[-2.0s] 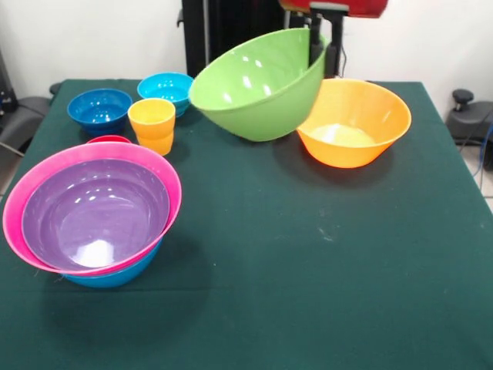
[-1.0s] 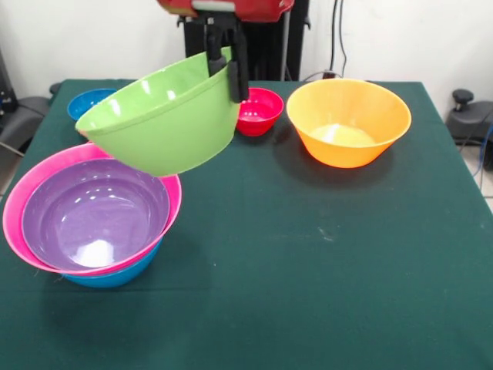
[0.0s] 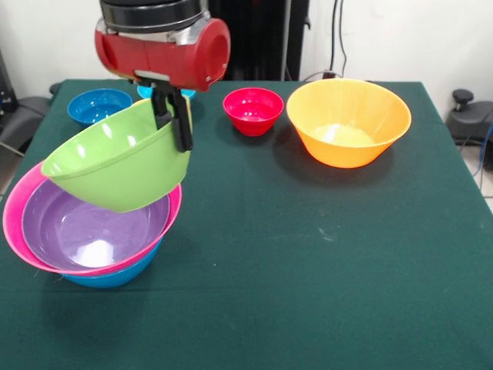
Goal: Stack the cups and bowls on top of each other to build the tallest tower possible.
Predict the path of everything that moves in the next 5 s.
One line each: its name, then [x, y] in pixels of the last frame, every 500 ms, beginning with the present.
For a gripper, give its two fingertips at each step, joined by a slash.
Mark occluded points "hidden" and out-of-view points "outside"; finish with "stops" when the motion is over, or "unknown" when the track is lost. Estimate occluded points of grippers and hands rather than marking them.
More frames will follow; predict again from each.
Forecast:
green bowl: [123, 156] [112, 161] [126, 167] [129, 172] [123, 175] [114, 176] [116, 203] [118, 210] [119, 210] [113, 209] [110, 209]
gripper: [174, 149]/[174, 149] [159, 156]/[159, 156] [174, 162]/[174, 162] [178, 165]/[178, 165] [166, 169]/[166, 169] [157, 169]/[157, 169] [159, 170]/[130, 164] [162, 171]/[132, 165] [171, 172]/[141, 168] [192, 183]/[161, 179] [216, 210]/[185, 206]

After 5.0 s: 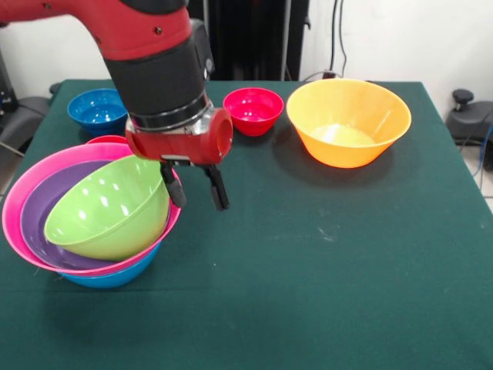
gripper: [216, 210]/[185, 206] [219, 218]/[188, 215] [222, 218]/[191, 215] [216, 209]/[184, 206] [189, 169]/[152, 166] [178, 162]/[141, 159] [152, 161]/[118, 158] [151, 174]/[120, 170] [178, 200]/[148, 197] [198, 211]/[169, 208] [186, 211]/[172, 210]

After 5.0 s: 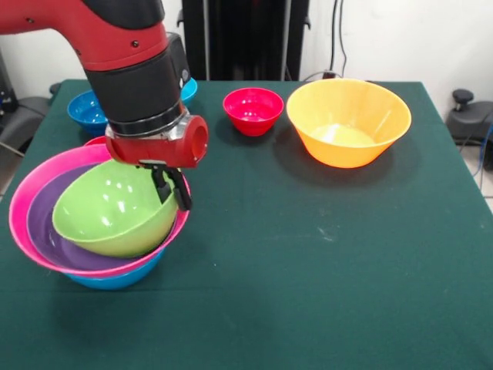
green bowl: [118, 207] [116, 209] [116, 209] [108, 201] [91, 170] [74, 152] [75, 145] [82, 147] [87, 150] [88, 159] [86, 178]
gripper: [187, 211]/[172, 210] [171, 207]/[171, 207] [169, 206]/[168, 206] [157, 195]/[157, 195] [143, 157]/[143, 157] [122, 139]/[122, 139] [120, 133]/[120, 133] [126, 137]/[126, 137] [131, 142]/[131, 142] [136, 147]/[136, 147] [138, 155]/[119, 153]

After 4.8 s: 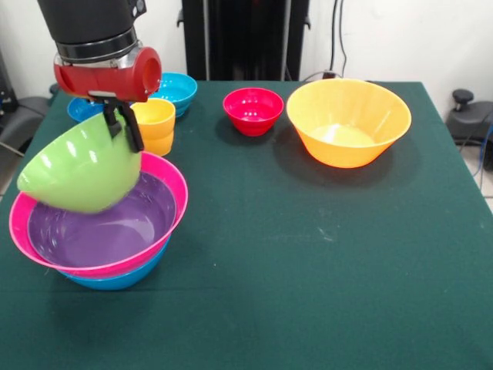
green bowl: [83, 163] [92, 207] [98, 209] stops
gripper: [131, 149]/[131, 149] [140, 159]/[110, 155] [134, 159]/[104, 155] [128, 139]/[95, 135] [173, 100]/[132, 98] [270, 80]/[224, 80] [339, 89]/[295, 86] [332, 105]/[293, 100] [326, 115]/[290, 109] [340, 109]/[305, 102] [344, 104]/[309, 97]

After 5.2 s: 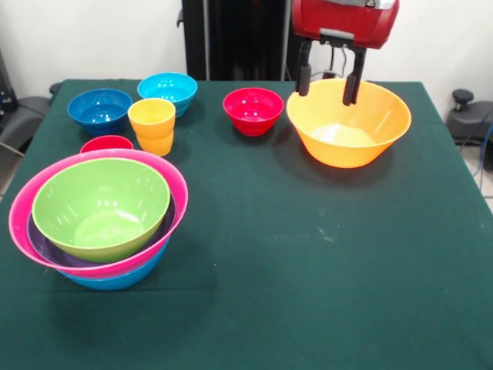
gripper: [345, 104]/[310, 96] [372, 100]/[336, 93] [382, 94]/[346, 87] [385, 91]/[349, 83] [390, 96]/[354, 88] [396, 119]/[362, 111] [382, 133]/[351, 124] [396, 128]/[365, 118] [415, 121]/[385, 111] stops

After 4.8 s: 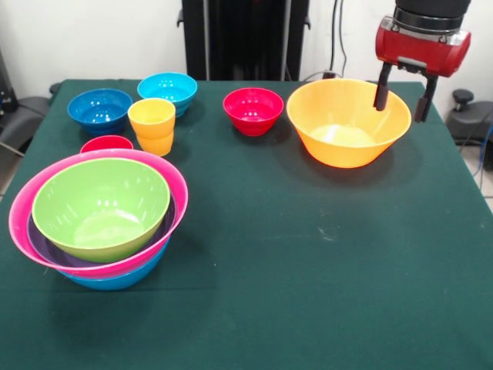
gripper: [415, 122]/[385, 112] [415, 122]/[386, 112] [416, 120]/[387, 110] [404, 124]/[377, 114] [367, 142]/[343, 131] [346, 152]/[324, 141] [349, 152]/[326, 141] [384, 140]/[359, 131] [411, 136]/[386, 128] [405, 151]/[381, 143] [399, 149]/[392, 147]

